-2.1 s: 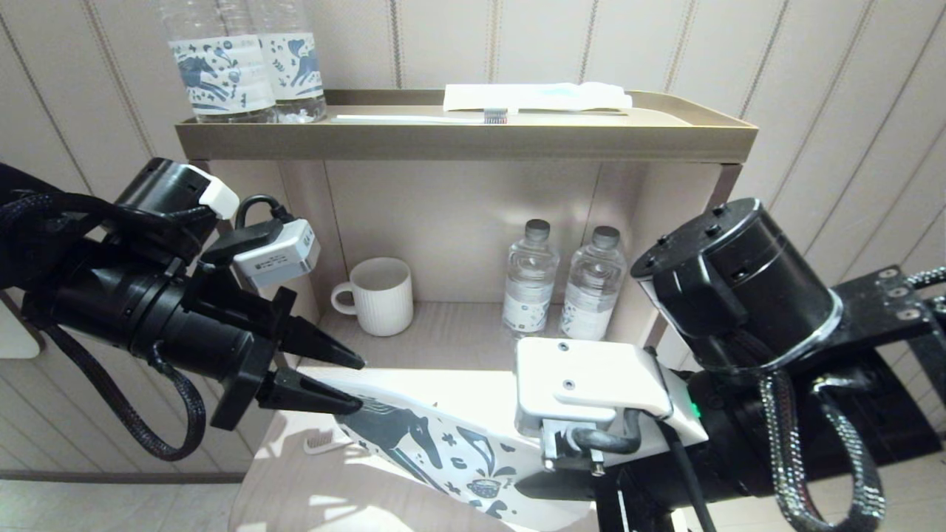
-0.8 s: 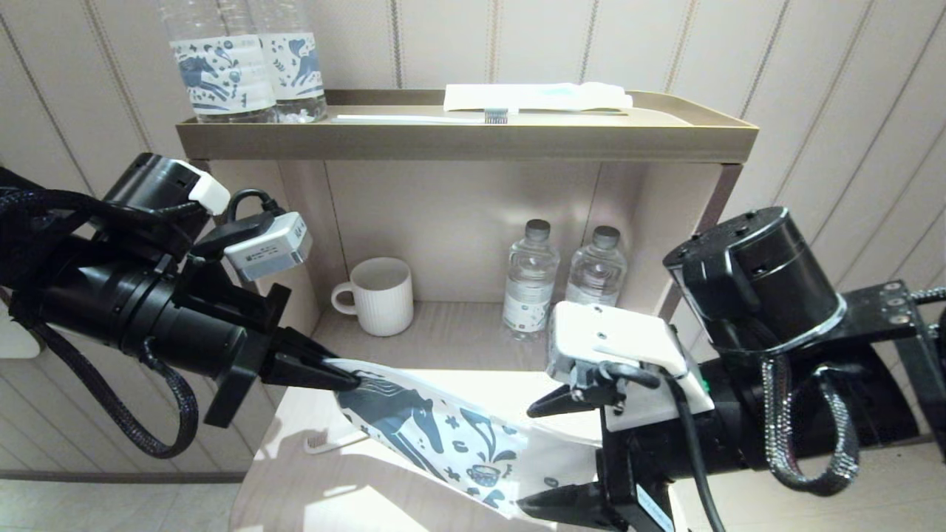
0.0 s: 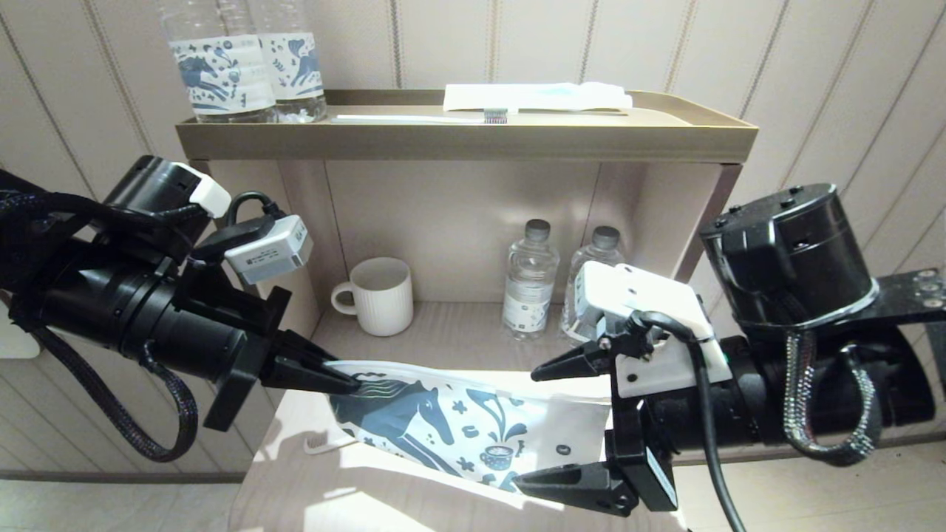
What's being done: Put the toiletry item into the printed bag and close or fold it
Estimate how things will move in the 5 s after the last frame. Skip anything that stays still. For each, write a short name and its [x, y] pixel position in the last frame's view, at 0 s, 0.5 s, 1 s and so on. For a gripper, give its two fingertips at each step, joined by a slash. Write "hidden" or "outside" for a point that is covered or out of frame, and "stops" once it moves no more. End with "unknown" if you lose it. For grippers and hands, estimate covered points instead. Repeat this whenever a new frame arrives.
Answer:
white bag with blue horse print: [467, 427] [465, 426] [460, 411] [445, 420] [430, 429] [395, 424] [392, 425] [391, 425] [390, 425] [392, 424] [410, 430]
robot's left gripper: [361, 387]/[360, 389] [360, 388]/[359, 390] [360, 389]/[360, 391] [361, 384]/[359, 406] [382, 338]/[382, 401] [431, 341]/[439, 426] [442, 338]/[453, 428] [448, 345]/[460, 441] [454, 365]/[461, 427] [463, 396]/[463, 401] [452, 398]/[453, 402]
robot's right gripper: [514, 487]/[534, 377] [513, 466]/[535, 374] [519, 421]/[520, 416] [518, 426]/[519, 423] [497, 436]/[498, 432] [459, 426]/[461, 423] [459, 428]/[461, 424] [460, 429]/[462, 426] [461, 431]/[462, 427] [461, 431]/[462, 427] [487, 428]/[488, 424]

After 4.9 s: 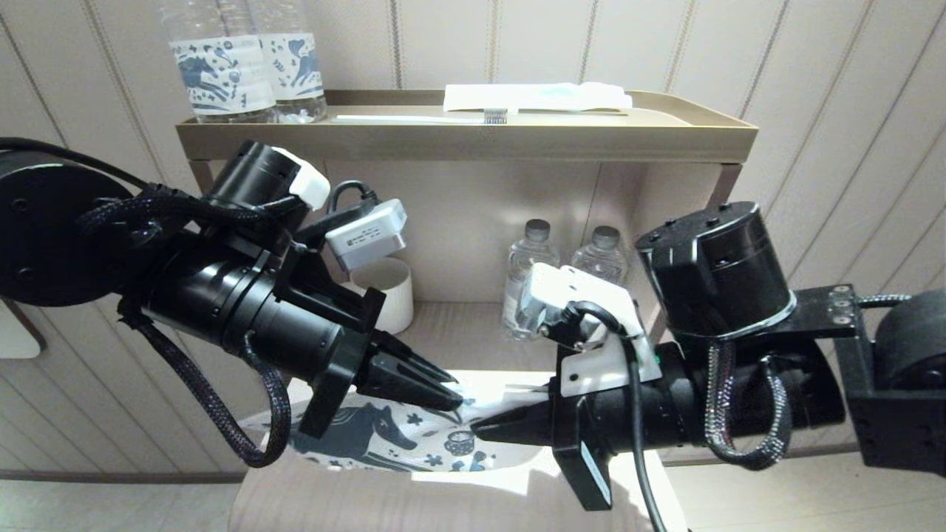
white bag with blue horse print: [404, 429] [450, 438] [490, 446] [487, 443] [484, 439] [480, 443] [474, 435] [444, 445] [458, 424] [461, 406] [439, 411]
robot's left gripper: [457, 399]/[458, 403] [409, 399]/[409, 404] [365, 420]/[364, 424] [368, 407]/[366, 437] [382, 403]/[373, 479] [383, 437]/[382, 441] [386, 444]/[386, 446] [390, 444]/[390, 446] [385, 432]/[385, 435] [377, 422]/[377, 425] [387, 445]/[387, 447]
robot's right gripper: [479, 429]/[480, 425] [529, 436]/[530, 432] [561, 447]/[562, 443] [561, 447]/[562, 443] [556, 447]/[557, 443] [554, 446]/[555, 442] [545, 443]/[546, 439] [486, 455]/[488, 451] [507, 441]/[508, 437] [533, 408]/[534, 405] [484, 411]/[485, 407]

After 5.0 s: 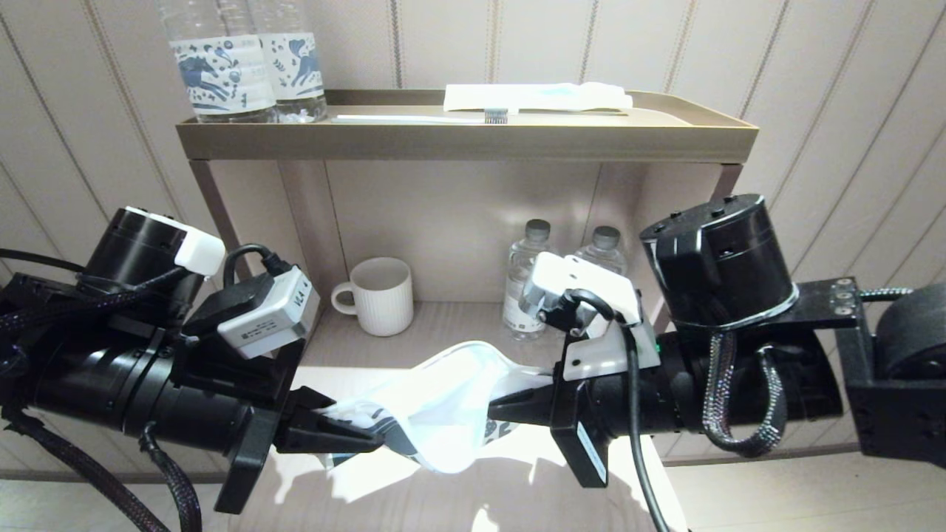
white bag with blue horse print: [439, 411] [442, 408] [449, 392] [436, 386] [362, 362] [285, 336] [260, 339] [262, 352] [266, 364] [268, 367] [272, 370]
robot's left gripper: [387, 445]/[387, 447] [379, 422]/[379, 425] [359, 395]/[359, 398] [344, 393]/[344, 395] [279, 367]/[279, 369] [220, 363]/[222, 364] [202, 368]/[203, 369] [205, 383]/[207, 384] [211, 393]/[212, 394] [214, 395]/[215, 396] [218, 399]/[220, 400]
robot's right gripper: [484, 411]/[485, 407] [503, 419]/[504, 416] [510, 431]/[528, 390] [536, 446]/[567, 375] [596, 450]/[633, 385] [493, 439]/[551, 380] [419, 415]/[484, 373] [398, 425]/[466, 389] [387, 428]/[456, 392] [386, 433]/[457, 400] [383, 440]/[454, 405]

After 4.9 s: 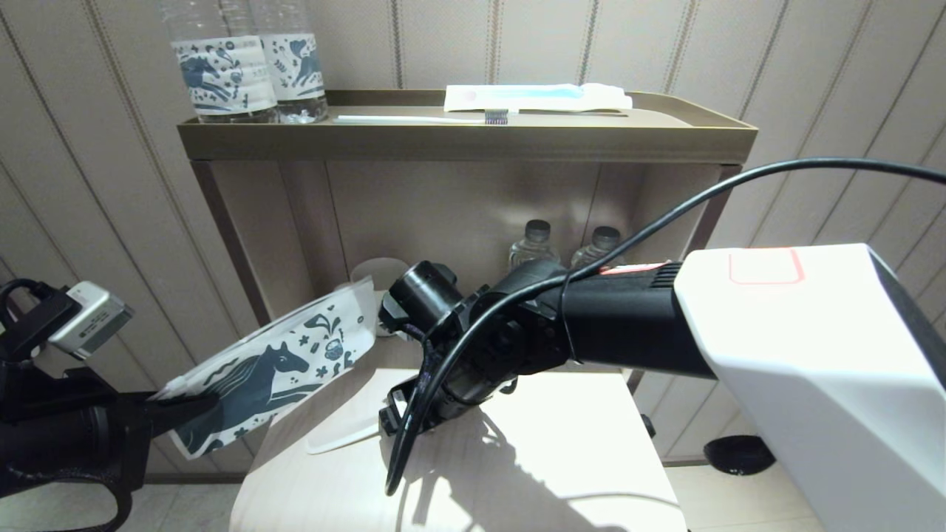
white bag with blue horse print: [272, 369] [273, 370] [275, 371] [278, 374] [281, 378] [286, 383] [295, 389] [327, 401] [358, 378] [389, 356] [407, 352]
small white tube: hidden hidden [408, 414] [407, 410] [405, 406] [441, 402] [477, 396] [514, 373] [537, 387] [559, 400] [553, 400]
robot's left gripper: [218, 399]/[220, 400] [219, 399]/[221, 400] [221, 400]/[222, 401] [223, 402]/[224, 403] [225, 408]/[227, 409] [227, 410]/[229, 411] [234, 416]/[235, 417] [260, 436]/[261, 438] [302, 408]/[302, 411] [345, 355]/[346, 357] [373, 355]/[374, 357]
robot's right gripper: [383, 439]/[455, 404] [397, 451]/[466, 412] [409, 453]/[476, 410] [424, 441]/[460, 418] [441, 430]/[444, 429] [463, 427]/[466, 425] [495, 419]/[497, 417] [532, 392]/[534, 391] [590, 355]/[593, 354] [600, 428]/[603, 426] [560, 418]/[563, 416]

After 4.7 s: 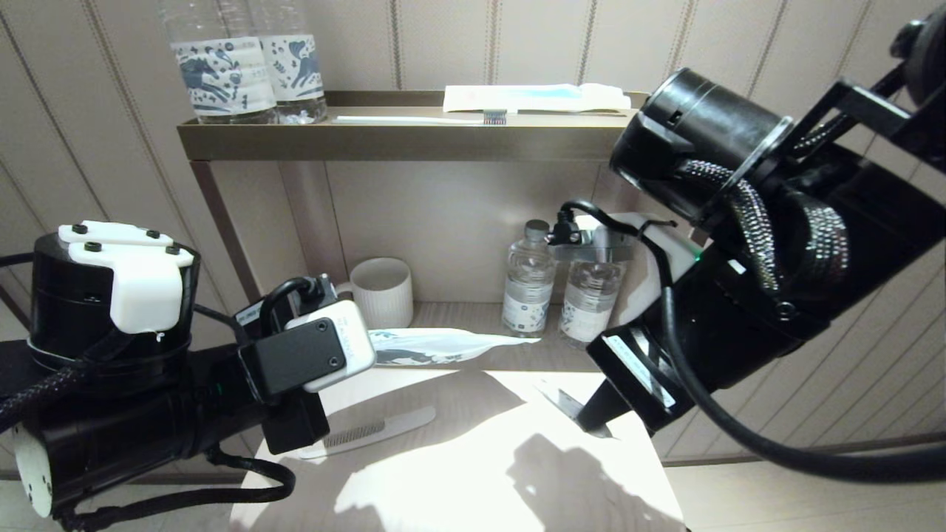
white bag with blue horse print: [399, 349] [411, 353] [422, 357] [435, 361] [451, 364] [499, 413] [511, 448] [513, 445] [509, 434] [490, 413] [455, 383]
small white tube: [566, 405] [547, 398] [528, 390] [520, 386] [554, 395] [604, 432] [602, 426] [580, 440] hidden hidden hidden
robot's left gripper: [361, 350]/[361, 352] [374, 356]/[375, 358] [385, 360]/[385, 363] [400, 374]/[400, 376] [400, 371]/[401, 373] [446, 426]/[447, 428] [448, 453]/[449, 456] [452, 444]/[453, 447] [456, 446]/[458, 449] [452, 447]/[453, 449] [390, 388]/[391, 390]
robot's right gripper: [585, 431]/[588, 429] [551, 412]/[554, 410] [537, 407]/[540, 406] [525, 404]/[528, 403] [573, 419]/[576, 417] [646, 450]/[646, 446] [633, 446]/[634, 442] [606, 456]/[607, 452] [548, 448]/[554, 425] [554, 458]/[571, 383] [643, 433]/[657, 336]

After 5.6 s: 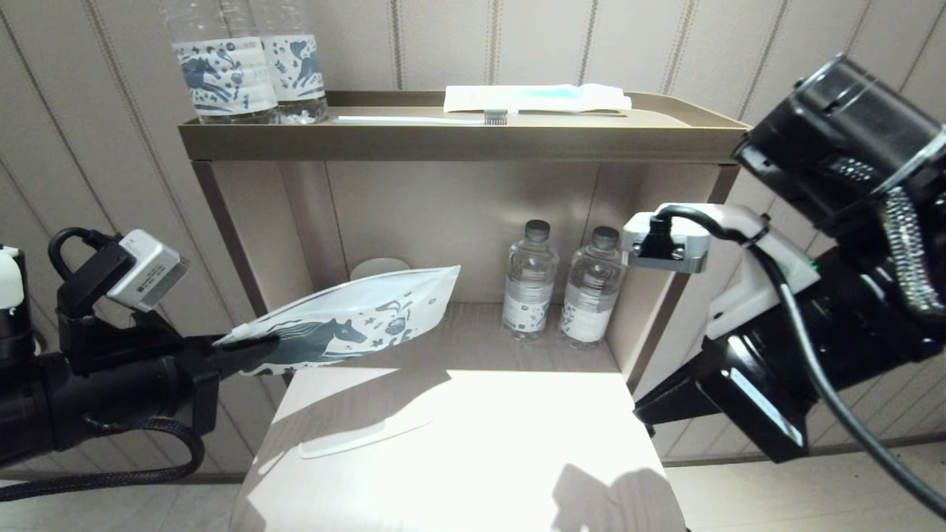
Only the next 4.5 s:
white bag with blue horse print: [346, 321] [319, 321] [315, 324] [314, 318] [318, 327] [322, 333] [327, 336] [330, 337] stops
robot's left gripper: [280, 343]/[282, 344] [259, 346]/[261, 347] [257, 350]/[259, 351] [261, 350]/[262, 351] [269, 361]/[270, 362] [270, 363]/[271, 364] [273, 367]/[275, 368] stops
robot's right gripper: [640, 420]/[641, 417] [513, 401]/[515, 400] [416, 396]/[418, 395] [388, 394]/[390, 393] [394, 410]/[396, 409] [406, 420]/[409, 419] [418, 408]/[420, 407] [402, 413]/[405, 412] [398, 434]/[400, 432] [410, 440]/[412, 439]

